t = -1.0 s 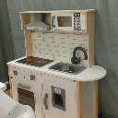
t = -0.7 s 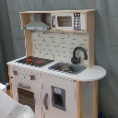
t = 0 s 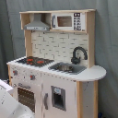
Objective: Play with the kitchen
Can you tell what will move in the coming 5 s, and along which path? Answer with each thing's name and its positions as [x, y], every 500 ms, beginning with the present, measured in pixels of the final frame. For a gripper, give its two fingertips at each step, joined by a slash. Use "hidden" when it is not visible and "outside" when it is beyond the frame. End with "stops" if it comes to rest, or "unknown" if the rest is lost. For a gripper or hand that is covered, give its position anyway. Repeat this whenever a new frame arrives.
white robot gripper: [8, 81]/[15, 85] [12, 78]/[20, 82] [14, 75]/[22, 78] [17, 75]/[25, 78] [21, 76]/[29, 79] [24, 76]/[32, 80] [26, 76]/[35, 80] [27, 76]/[36, 79] [28, 76]/[36, 79] [29, 76]/[35, 78] [30, 76]/[34, 78]

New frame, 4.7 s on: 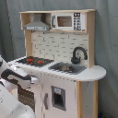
white robot gripper: [30, 76]/[35, 78] [30, 76]/[34, 78] [31, 76]/[34, 78] [31, 75]/[34, 78] [31, 75]/[34, 78] [31, 75]/[34, 79] [31, 75]/[33, 79] [32, 74]/[33, 80] [32, 74]/[33, 80] [30, 72]/[33, 82] [27, 72]/[32, 83]

